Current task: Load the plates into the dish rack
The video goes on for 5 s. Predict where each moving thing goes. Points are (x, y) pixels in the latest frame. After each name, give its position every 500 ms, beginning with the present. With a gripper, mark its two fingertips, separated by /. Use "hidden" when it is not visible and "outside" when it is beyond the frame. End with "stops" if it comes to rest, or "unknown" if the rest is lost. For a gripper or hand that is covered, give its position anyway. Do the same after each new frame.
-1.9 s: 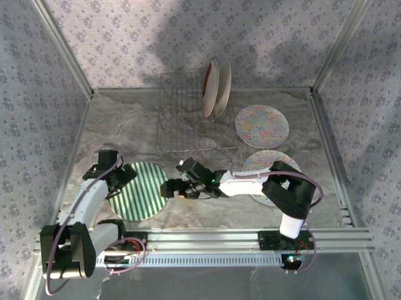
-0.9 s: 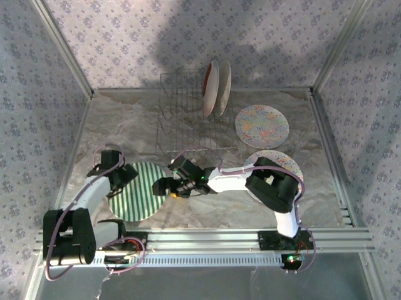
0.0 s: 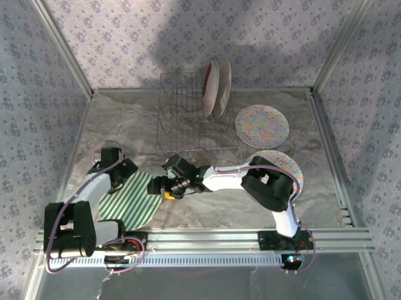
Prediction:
green and white striped plate: (130, 201) (130, 201) (127, 199) (145, 169) (163, 138) (181, 107) (197, 89) (205, 82) (207, 79) (205, 79) (204, 79)
robot's left gripper: (116, 184)/(131, 169) (116, 184)/(131, 169) (115, 182)/(130, 167) (111, 160)/(128, 144) (100, 146)/(119, 129) (107, 142)/(128, 128) (122, 129)/(146, 123) (130, 127)/(154, 124) (133, 127)/(156, 123) stops
robot's right gripper: (149, 193)/(163, 196) (150, 196)/(159, 199) (153, 196)/(153, 196) (153, 192)/(154, 192) (163, 168)/(163, 168) (202, 115)/(203, 115) (211, 84)/(211, 84) (211, 79)/(212, 79) (212, 83)/(212, 83) (211, 80)/(211, 80) (208, 81)/(208, 81)

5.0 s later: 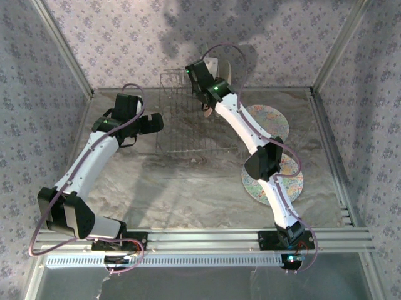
green and white striped plate: (204, 79) (202, 84) (202, 88) stops
robot's left gripper: (136, 126)/(158, 122) (136, 128)/(158, 123) (136, 130)/(158, 126) (134, 132)/(156, 127) (177, 144)/(199, 145) (219, 178)/(242, 179) (233, 180)/(255, 180) (236, 172)/(258, 175) (239, 174)/(261, 177) stops
robot's right gripper: (208, 81)/(208, 81) (206, 89)/(207, 89) (204, 95)/(206, 95) (197, 96)/(211, 97) (232, 88)/(259, 94) (281, 157)/(298, 172) (287, 157)/(299, 175) (288, 159)/(299, 176) (287, 161)/(299, 178) stops

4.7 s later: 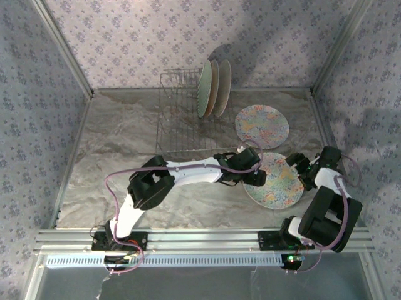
multicolored patterned plate: (273, 181) (274, 180) (275, 179) (276, 178) (281, 174) (280, 173) (281, 157) (250, 133) (196, 109) stops
robot's left gripper: (240, 175)/(261, 179) (241, 178)/(262, 182) (246, 178)/(267, 180) (249, 182)/(259, 182) (261, 174)/(261, 174) (260, 171)/(261, 171) (259, 158)/(259, 158) (226, 138)/(226, 138) (172, 118)/(172, 118) (169, 117)/(169, 116) (170, 115)/(170, 114)
robot's right gripper: (288, 162)/(300, 179) (289, 162)/(300, 179) (290, 163)/(301, 180) (290, 163)/(302, 180) (292, 163)/(303, 180) (302, 150)/(317, 168) (299, 133)/(315, 151) (291, 114)/(306, 128) (263, 105)/(275, 112) (233, 102)/(243, 107) (220, 101)/(224, 103)

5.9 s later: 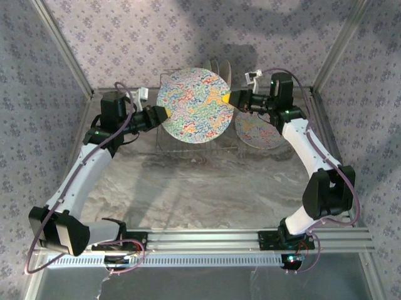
multicolored patterned plate: (195, 106) (197, 98) (197, 92) (197, 87) (196, 83) (195, 81) (193, 84) (191, 85) stops
robot's left gripper: (168, 114)/(170, 113) (155, 114)/(167, 108) (140, 111)/(157, 104) (133, 112)/(154, 107) (135, 117)/(155, 113) (135, 118)/(154, 113) (132, 117)/(151, 112) (132, 117)/(150, 111) (132, 118)/(150, 112) (133, 118)/(150, 112) (133, 122)/(152, 116)
robot's right gripper: (223, 99)/(224, 99) (225, 97)/(225, 97) (223, 82)/(224, 82) (207, 73)/(208, 73) (207, 76)/(207, 77) (205, 74)/(205, 74) (200, 80)/(201, 80) (195, 84)/(196, 84) (191, 88)/(193, 88) (185, 90)/(193, 89) (200, 76)/(226, 78)

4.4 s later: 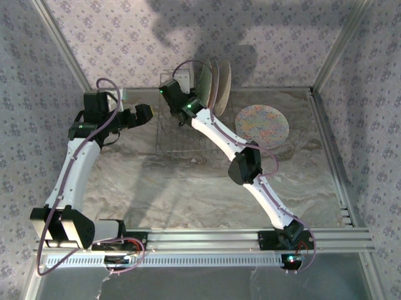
robot's left gripper: (132, 118)/(150, 112) (132, 121)/(151, 114) (138, 136)/(157, 130) (151, 148)/(172, 144) (151, 148)/(172, 144) (152, 149)/(173, 144) (152, 149)/(173, 144) stops
robot's right gripper: (184, 90)/(191, 90) (194, 78)/(216, 79) (262, 98)/(284, 110) (269, 136)/(279, 152) (268, 138)/(274, 153) (270, 142)/(275, 155) (271, 143)/(275, 155) (272, 143)/(277, 155) (273, 141)/(277, 152) (271, 140)/(274, 149) (272, 141)/(273, 147)

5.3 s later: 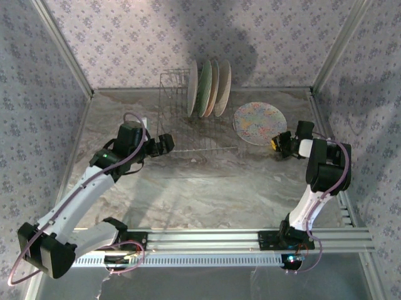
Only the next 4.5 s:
multicolored patterned plate: (260, 124) (262, 124) (265, 123) (267, 125) (268, 130) (264, 132) stops
robot's left gripper: (149, 146)/(170, 141) (148, 146)/(168, 140) (148, 146)/(168, 139) (174, 142)/(195, 137) (183, 142)/(204, 138) stops
robot's right gripper: (272, 141)/(272, 143) (274, 138)/(274, 138) (279, 135)/(279, 135) (281, 134)/(282, 135) (281, 143)/(281, 143) (274, 155)/(274, 155) (274, 153)/(274, 154) (273, 150)/(275, 156) stops

